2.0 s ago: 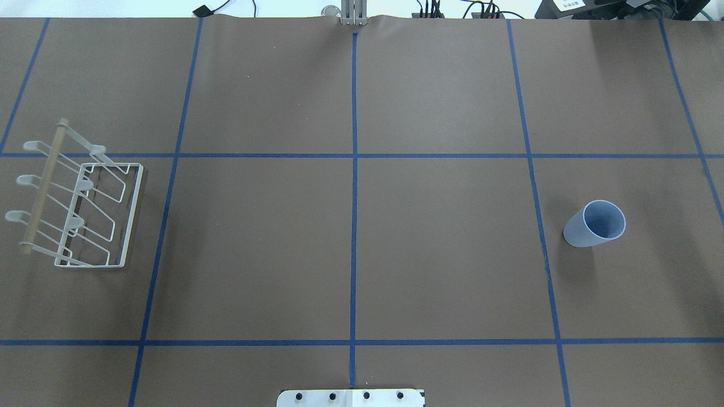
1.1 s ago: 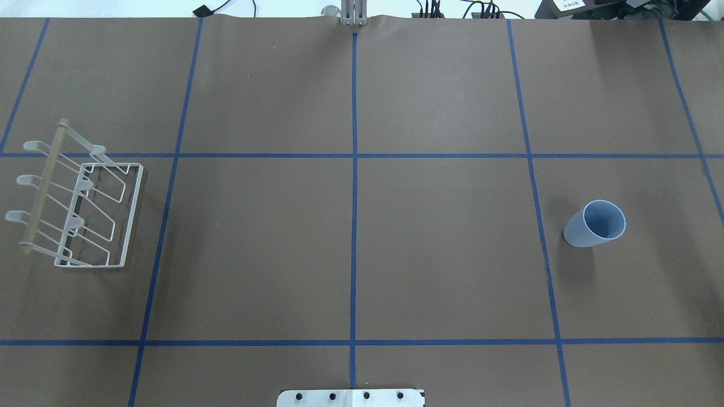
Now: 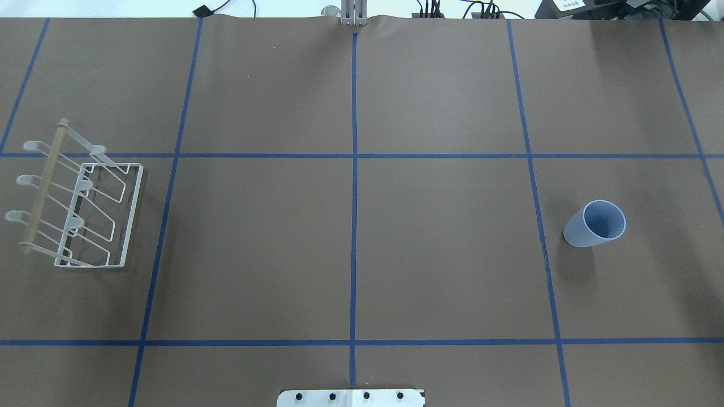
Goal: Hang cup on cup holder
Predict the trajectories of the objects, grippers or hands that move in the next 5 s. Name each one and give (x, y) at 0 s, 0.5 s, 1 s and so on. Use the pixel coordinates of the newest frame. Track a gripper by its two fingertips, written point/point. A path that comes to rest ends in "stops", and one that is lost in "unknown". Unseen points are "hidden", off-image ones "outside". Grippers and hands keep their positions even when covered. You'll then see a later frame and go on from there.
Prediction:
light blue cup: (595, 224) (595, 224) (595, 224) (595, 224) (595, 224) (595, 223) (595, 223) (600, 202) (579, 176) (558, 142) (546, 110)
robot's left gripper: outside outside outside outside outside outside outside outside outside (20, 74)/(58, 65) (95, 76)/(131, 58)
robot's right gripper: outside (697, 199)/outside (638, 196)/(677, 195) (612, 211)/(651, 209) (606, 219)/(645, 216) (607, 224)/(631, 222) (617, 223)/(619, 223) (623, 203)/(625, 203) (600, 179)/(602, 180) (582, 152)/(583, 153) (569, 124)/(570, 125)

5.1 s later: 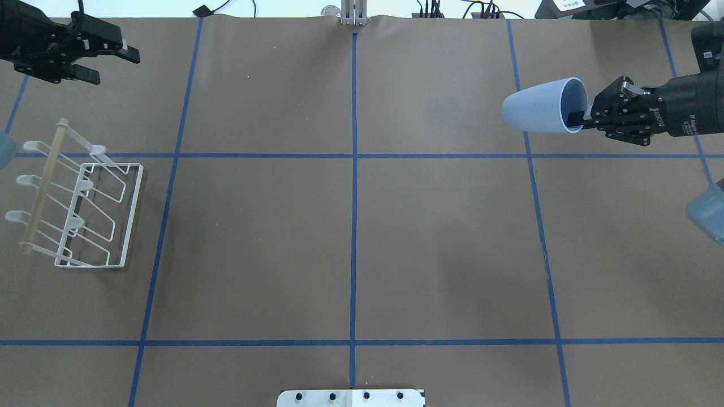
light blue cup: (545, 106) (508, 105) (458, 119) (407, 128) (378, 136) (359, 119) (351, 131) (343, 143) (334, 151) (330, 153) (328, 151)
robot's left gripper: (103, 77)/(139, 58) (170, 100)/(201, 72) (225, 126)/(252, 91) (253, 133)/(274, 89) (283, 136)/(290, 78) (297, 142)/(297, 74) (300, 148)/(295, 72) (307, 167)/(302, 89) (312, 180)/(306, 100) (312, 179)/(305, 105) (311, 178)/(305, 113)
robot's right gripper: (566, 121)/(567, 123) (530, 121)/(531, 123) (476, 148)/(477, 150) (433, 152)/(433, 155) (404, 163)/(405, 166) (385, 152)/(385, 155) (378, 174)/(378, 177) (372, 176)/(372, 179) (364, 186)/(364, 189) (360, 187)/(360, 191) (367, 162)/(365, 193)

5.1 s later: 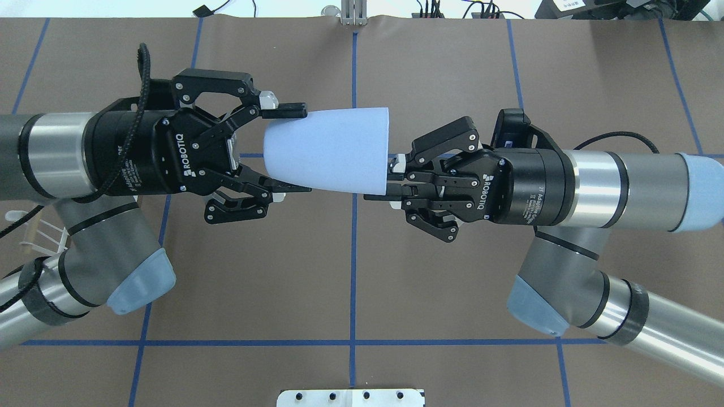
light blue cup: (328, 150) (299, 102) (260, 80) (179, 79) (102, 92) (66, 113) (68, 130) (69, 125) (76, 122) (84, 121) (88, 134)
robot's left gripper: (310, 178)/(304, 113) (288, 138)/(278, 71) (252, 99)/(256, 54) (161, 77)/(184, 50) (55, 80)/(101, 76) (30, 106)/(79, 109) (43, 120)/(87, 122) (40, 113)/(83, 112) (50, 110)/(92, 108) (59, 112)/(99, 110) (62, 122)/(102, 120)
robot's right gripper: (370, 160)/(368, 195) (429, 127)/(419, 186) (492, 118)/(491, 154) (588, 121)/(595, 137) (653, 124)/(678, 124) (684, 124)/(718, 120) (690, 121)/outside (696, 106)/outside (700, 122)/outside stops

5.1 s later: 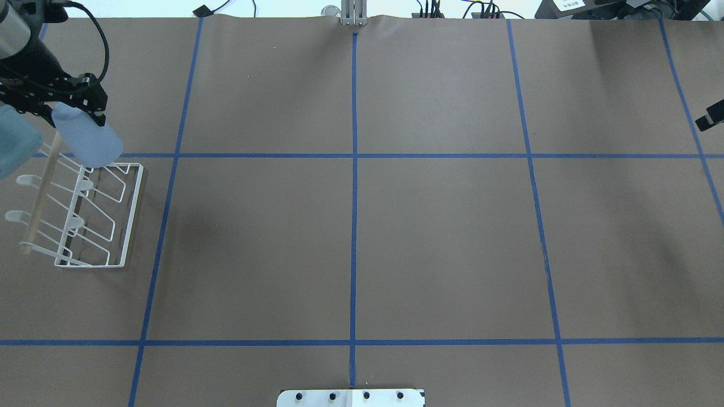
light blue cup: (88, 136) (101, 147) (113, 158) (112, 163) (118, 162) stops
robot's left gripper: (63, 123)/(103, 122) (69, 129)/(108, 128) (75, 132)/(113, 130) (67, 129)/(116, 128) (1, 116)/(50, 123) outside outside outside outside outside outside
robot's right gripper: (700, 126)/outside (700, 127)/outside (700, 127)/outside (700, 126)/outside (698, 125)/outside (717, 118)/outside outside outside outside outside outside

